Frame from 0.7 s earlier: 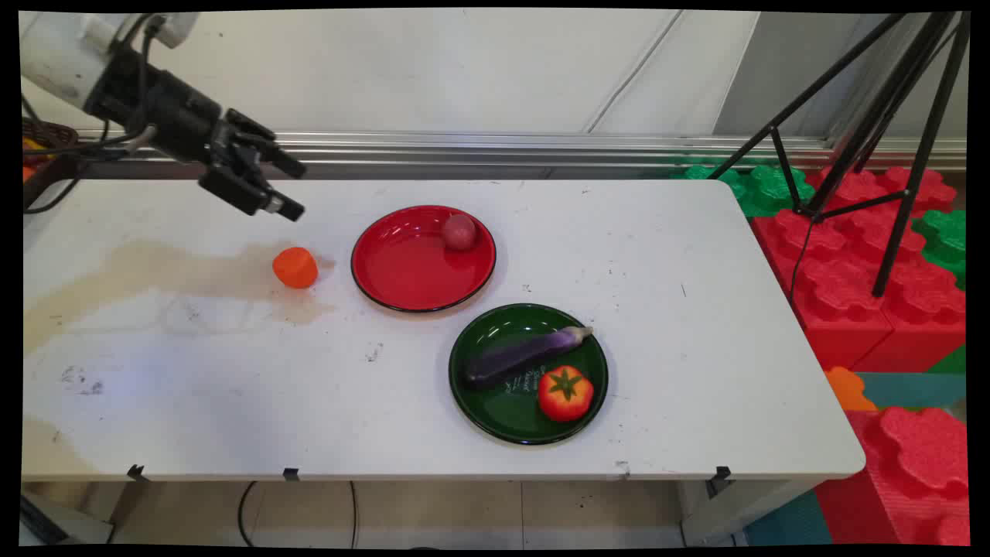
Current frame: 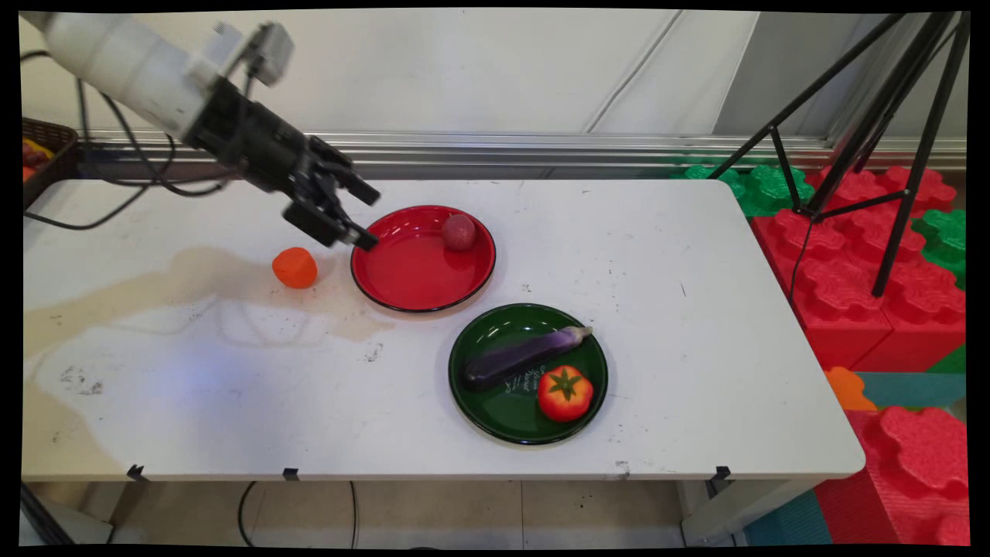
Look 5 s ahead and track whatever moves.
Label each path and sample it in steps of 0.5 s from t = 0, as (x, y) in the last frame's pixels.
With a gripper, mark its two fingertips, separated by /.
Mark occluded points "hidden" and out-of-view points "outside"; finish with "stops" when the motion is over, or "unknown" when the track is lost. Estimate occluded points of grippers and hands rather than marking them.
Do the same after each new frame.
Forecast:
purple eggplant: (523, 357) (523, 357) (523, 357) (523, 357) (523, 357) (528, 360) (530, 351) (527, 335) (497, 326) (460, 319) (393, 319)
black robot gripper: (373, 244)/(377, 198) (422, 291)/(424, 242) (467, 336)/(468, 285) (484, 370)/(487, 319) (490, 384)/(494, 332) (496, 377)/(500, 344) (503, 366)/(504, 339) (502, 350)/(501, 322) (467, 341)/(468, 313) (424, 333)/(428, 305) (356, 330)/(370, 303)

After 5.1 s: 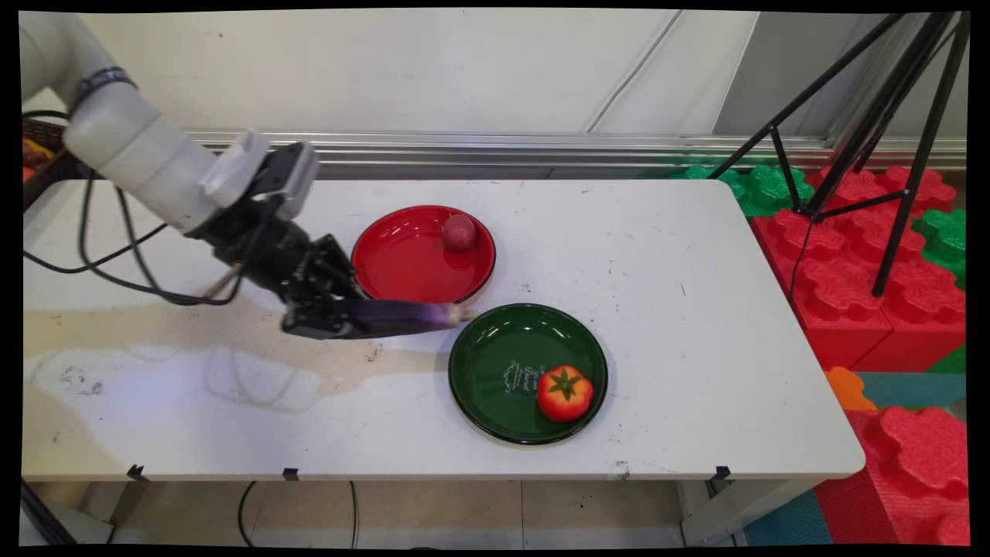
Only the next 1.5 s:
purple eggplant: (384, 319) (346, 322) (313, 327) (303, 344)
black robot gripper: (346, 330)/(362, 303) (309, 330)/(326, 303) (276, 331)/(296, 303) (268, 343)/(299, 304)

